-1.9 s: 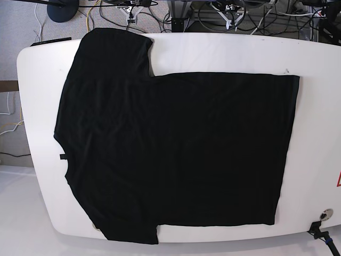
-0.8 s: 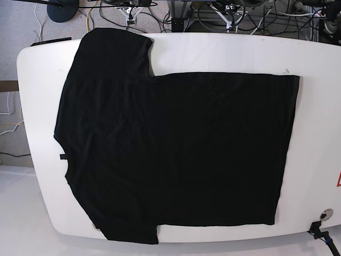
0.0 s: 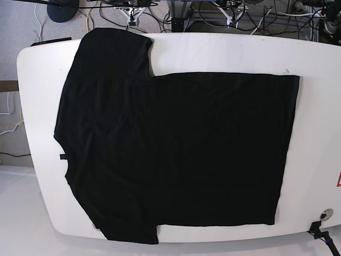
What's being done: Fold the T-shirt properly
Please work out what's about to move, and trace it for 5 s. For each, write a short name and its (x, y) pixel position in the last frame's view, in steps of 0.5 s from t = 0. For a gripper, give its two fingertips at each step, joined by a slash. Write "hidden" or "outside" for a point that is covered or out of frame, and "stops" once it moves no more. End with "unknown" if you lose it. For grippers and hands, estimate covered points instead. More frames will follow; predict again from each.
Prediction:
robot's left gripper: (228, 12)/(228, 12) (229, 8)/(229, 8) (230, 3)/(229, 3) outside outside (255, 5)/(239, 2) (272, 61)/(255, 59) (298, 75)/(275, 80) (300, 77)/(276, 83) stops
robot's right gripper: (141, 11)/(141, 10) (136, 9)/(136, 9) (137, 8)/(137, 8) outside outside (135, 2)/(121, 4) (91, 63)/(79, 61) (69, 69)/(61, 65) (74, 55)/(67, 51) (92, 57)/(85, 53) (96, 48)/(90, 45)

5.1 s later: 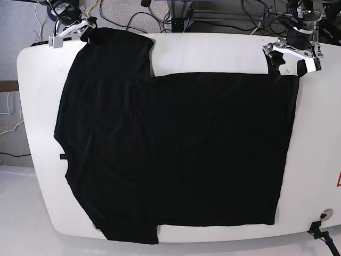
black T-shirt: (168, 143) (169, 143) (169, 143) (169, 143) (169, 143) (170, 141) (173, 133) (175, 133) (178, 142) (181, 153) (182, 157)
robot's left gripper: (302, 79)/(277, 83) (302, 80)/(277, 84) (303, 80)/(279, 84) (323, 82)/(307, 92) (303, 84)/(289, 93) (293, 91)/(290, 93) (291, 76)/(290, 76) (303, 74)/(303, 74) (299, 116)/(299, 116) (304, 131)/(304, 131) (308, 139)/(307, 139)
robot's right gripper: (97, 47)/(90, 44) (104, 50)/(97, 47) (101, 51)/(101, 51) (101, 52)/(100, 51) (101, 52)/(100, 51) (101, 52)/(101, 51) (102, 48)/(102, 48) (98, 46)/(97, 46) (91, 98)/(90, 98) (92, 135)/(91, 135) (95, 152)/(95, 152)

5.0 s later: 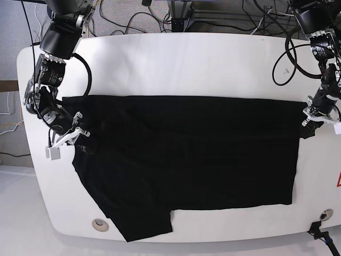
black T-shirt: (182, 157) (182, 158) (182, 158) (181, 158) (181, 158) (181, 158) (182, 158) (184, 156) (188, 147) (189, 114) (186, 106)
robot's left gripper: (308, 139)/(307, 139) (318, 146)/(308, 152) outside/(322, 155) (338, 136)/(312, 135) (328, 136)/(302, 133) (329, 137)/(305, 135) (317, 128)/(296, 128) (306, 123)/(292, 122) (299, 107)/(298, 107) (306, 68)/(305, 68) (305, 58)/(300, 56)
robot's right gripper: (95, 152)/(95, 152) (94, 168)/(86, 165) (81, 151)/(61, 153) (66, 122)/(46, 124) (79, 118)/(61, 118) (79, 123)/(69, 123) (78, 123)/(77, 123) (79, 123)/(77, 123) (85, 105)/(83, 105) (80, 68)/(78, 69) (72, 58)/(70, 59)

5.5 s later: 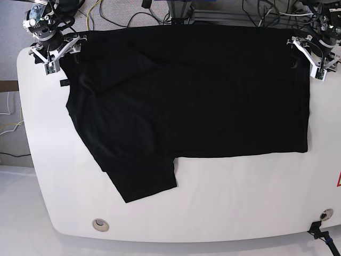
black T-shirt: (183, 98) (183, 98) (183, 98) (183, 98) (183, 98) (183, 98) (183, 98) (184, 99) (185, 97) (186, 85) (186, 77)
robot's left gripper: (314, 77)/(295, 71) (331, 127)/(311, 123) (327, 154)/(309, 156) (311, 146)/(295, 149) (299, 149)/(294, 150) (297, 151)/(296, 151) (296, 148)/(296, 148) (300, 159)/(299, 159) (303, 144)/(302, 144) (304, 127)/(304, 127) (309, 118)/(309, 118)
robot's right gripper: (78, 66)/(59, 69) (83, 120)/(61, 123) (103, 165)/(84, 166) (106, 166)/(87, 167) (100, 181)/(83, 176) (112, 171)/(95, 168) (113, 169)/(113, 169) (107, 176)/(106, 175) (97, 157)/(96, 157) (92, 131)/(92, 131) (93, 108)/(92, 108)

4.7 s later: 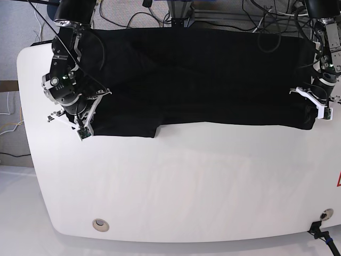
black T-shirt: (186, 80) (186, 75) (186, 74) (185, 74) (185, 74) (185, 74) (186, 73) (187, 72) (187, 71) stops
robot's left gripper: (308, 124)/(308, 124) (309, 117)/(308, 117) (313, 105)/(296, 98) (312, 116)/(296, 109) (312, 116)/(296, 108) (312, 116)/(296, 109) (307, 116)/(290, 109) (305, 117)/(289, 110) (306, 117)/(290, 110) (306, 118)/(290, 111) (301, 119)/(285, 112)
robot's right gripper: (92, 123)/(91, 123) (94, 102)/(93, 102) (102, 92)/(80, 101) (103, 139)/(82, 143) (109, 130)/(90, 132) (108, 130)/(107, 131) (102, 136)/(102, 137) (117, 90)/(116, 90) (136, 56)/(136, 57) (143, 44)/(133, 63) (124, 90)/(113, 102)

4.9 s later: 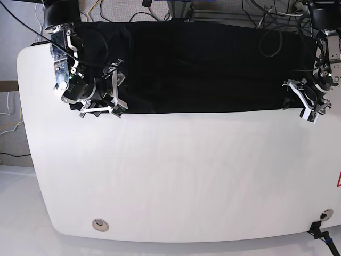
black T-shirt: (187, 68) (187, 68) (187, 68) (187, 68) (187, 68) (188, 67) (188, 67) (189, 71) (190, 87) (188, 96) (189, 96)
robot's left gripper: (301, 119)/(285, 112) (301, 119)/(285, 112) (302, 124)/(286, 117) (297, 123)/(281, 115) (297, 123)/(282, 116) (301, 136)/(285, 128) (272, 105)/(272, 105) (268, 79)/(267, 79) (266, 103)/(265, 103) (274, 113)/(274, 113) (295, 147)/(284, 142)
robot's right gripper: (127, 86)/(115, 101) (146, 71)/(136, 83) (170, 45)/(164, 59) (133, 101)/(123, 114) (155, 70)/(145, 81) (149, 68)/(139, 80) (123, 90)/(122, 90) (128, 73)/(128, 74) (127, 98)/(127, 99) (125, 102)/(124, 102) (126, 103)/(125, 103)

